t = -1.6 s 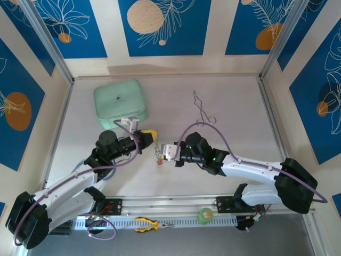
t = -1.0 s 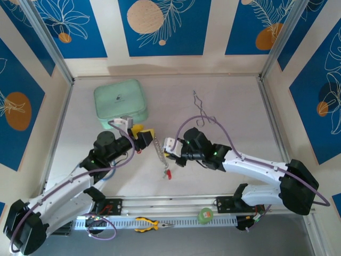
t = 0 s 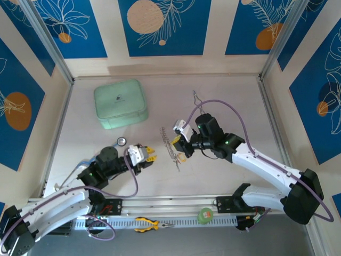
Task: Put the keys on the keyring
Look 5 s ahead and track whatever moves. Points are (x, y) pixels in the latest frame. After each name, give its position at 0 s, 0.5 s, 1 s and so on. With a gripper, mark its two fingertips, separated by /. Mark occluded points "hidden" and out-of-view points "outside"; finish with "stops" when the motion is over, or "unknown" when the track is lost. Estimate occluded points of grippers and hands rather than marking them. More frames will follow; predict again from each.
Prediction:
large metal keyring with small rings: (168, 145) (167, 144) (166, 144) (167, 145) (169, 147) (168, 149) (166, 150) (164, 149) (163, 148) (165, 152) (164, 154)
key with red tag: (178, 162) (176, 161) (174, 160) (172, 161) (175, 162) (179, 162) (177, 164) (174, 166) (170, 167) (157, 171) hidden
key with green tag: (178, 166) (174, 165) (171, 164) (170, 166) (173, 167) (178, 165) (175, 167) (172, 169) (167, 168) hidden hidden
robot's left gripper: (154, 151)/(156, 155) (164, 147)/(167, 154) (164, 145)/(168, 153) (157, 140)/(162, 148) (151, 142)/(158, 150) (159, 153)/(163, 156) (161, 150)/(164, 150) (161, 150)/(163, 151) (162, 150)/(162, 150) (162, 157)/(162, 157) (154, 159)/(154, 159)
robot's right gripper: (172, 143)/(172, 143) (171, 143)/(171, 143) (171, 142)/(171, 142) (171, 143)/(171, 143) (174, 146)/(174, 146) (172, 147)/(172, 147) (170, 148)/(170, 148) (168, 149)/(168, 149) (168, 150)/(169, 147) (181, 142)/(186, 135) (182, 149)/(185, 142)

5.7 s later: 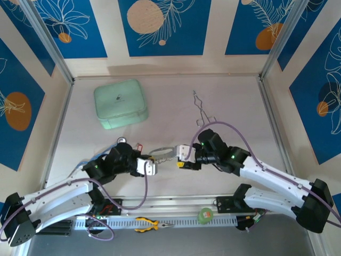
robot's right gripper: (178, 162)/(178, 153) (177, 153)/(178, 143) (175, 152)/(175, 143) (174, 152)/(173, 143) (174, 151)/(174, 145) (174, 150)/(174, 148) (180, 155)/(180, 145) (182, 153)/(183, 145) (174, 161)/(173, 153) (173, 161)/(171, 152) (177, 160)/(176, 150)

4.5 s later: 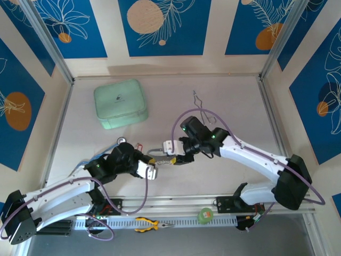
large metal keyring with small rings: (161, 156) (166, 159) stops
robot's left gripper: (154, 161)/(154, 161) (158, 163)/(158, 163) (159, 164)/(159, 164) (158, 165)/(158, 165) (159, 164)/(159, 164) (158, 162)/(159, 165) (154, 153)/(156, 162) (164, 150)/(164, 155) (167, 149)/(167, 155) (161, 149)/(162, 154) (165, 152)/(165, 157)

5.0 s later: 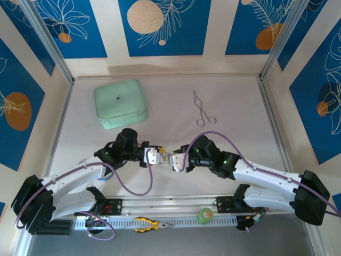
large metal keyring with small rings: (168, 157) (167, 156) (165, 149) (161, 143) (153, 144) (153, 149) (155, 152) (154, 151) (156, 158) (158, 162) (158, 163)
key with red tag: hidden hidden hidden (160, 157) (166, 147) hidden hidden hidden hidden hidden hidden
key with green tag: hidden hidden hidden (162, 162) (167, 152) hidden hidden hidden hidden hidden hidden
robot's left gripper: (165, 152)/(165, 157) (167, 151)/(167, 155) (167, 154)/(167, 154) (156, 128)/(156, 128) (153, 133)/(153, 133) (155, 143)/(155, 143) (156, 145)/(156, 145) (153, 147)/(156, 145) (138, 129)/(147, 131) (144, 147)/(145, 153) (153, 151)/(153, 158)
robot's right gripper: (172, 155)/(172, 155) (171, 155)/(171, 155) (172, 156)/(171, 150) (176, 146)/(178, 139) (163, 163)/(163, 156) (159, 153)/(162, 146) (158, 149)/(159, 147) (160, 149)/(160, 149) (159, 151)/(159, 151) (162, 155)/(162, 155) (162, 156)/(162, 156)

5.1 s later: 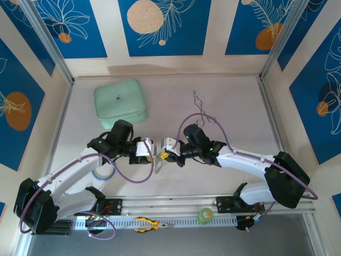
large metal keyring with small rings: (158, 163) (158, 163) (158, 163) (158, 160) (154, 157) (152, 155) (152, 155) (152, 155) (152, 155) (152, 155) (157, 156)
key with yellow tag: hidden hidden hidden hidden hidden (181, 157) (181, 157) (181, 157) (181, 157) (183, 156) (170, 148)
robot's left gripper: (153, 150)/(153, 158) (154, 156)/(154, 161) (154, 159)/(154, 159) (153, 151)/(153, 151) (151, 145)/(151, 145) (150, 147)/(150, 147) (150, 148)/(150, 148) (150, 148)/(150, 148) (150, 148)/(150, 148) (150, 148)/(150, 148) (153, 147)/(153, 147)
robot's right gripper: (162, 156)/(162, 156) (162, 157)/(162, 157) (162, 157)/(162, 157) (165, 151)/(166, 145) (180, 142)/(185, 141) (180, 151)/(187, 153) (179, 151)/(183, 152) (179, 151)/(182, 152) (180, 152)/(183, 153) (181, 151)/(181, 151) (173, 142)/(174, 142)

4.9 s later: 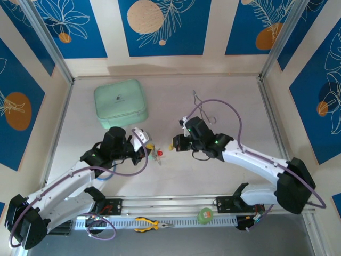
large metal keyring with small rings: (157, 155) (158, 157) (158, 159) (158, 159) (159, 160) (159, 161) (159, 162) stops
key with green tag: (151, 157) (153, 158) (153, 159) (153, 159) (153, 159) (154, 160) (155, 161) (157, 163) (159, 163) (161, 163) (158, 165)
key with yellow tag: (171, 147) (166, 150) (161, 151) (160, 152) (159, 152) (159, 153) (159, 153) (159, 154) stops
robot's left gripper: (153, 148)/(153, 148) (155, 151)/(155, 151) (156, 152)/(156, 152) (156, 153)/(156, 153) (156, 153)/(156, 153) (156, 152)/(156, 152) (157, 155)/(157, 155) (158, 157)/(158, 157) (158, 157)/(158, 157) (156, 153)/(158, 160) (154, 155)/(155, 161)
robot's right gripper: (175, 141)/(175, 141) (166, 145)/(166, 145) (160, 147)/(160, 147) (158, 149)/(158, 148) (158, 149)/(159, 149) (159, 148)/(160, 148) (165, 148)/(166, 142) (160, 157)/(160, 153) (160, 156)/(159, 153) stops

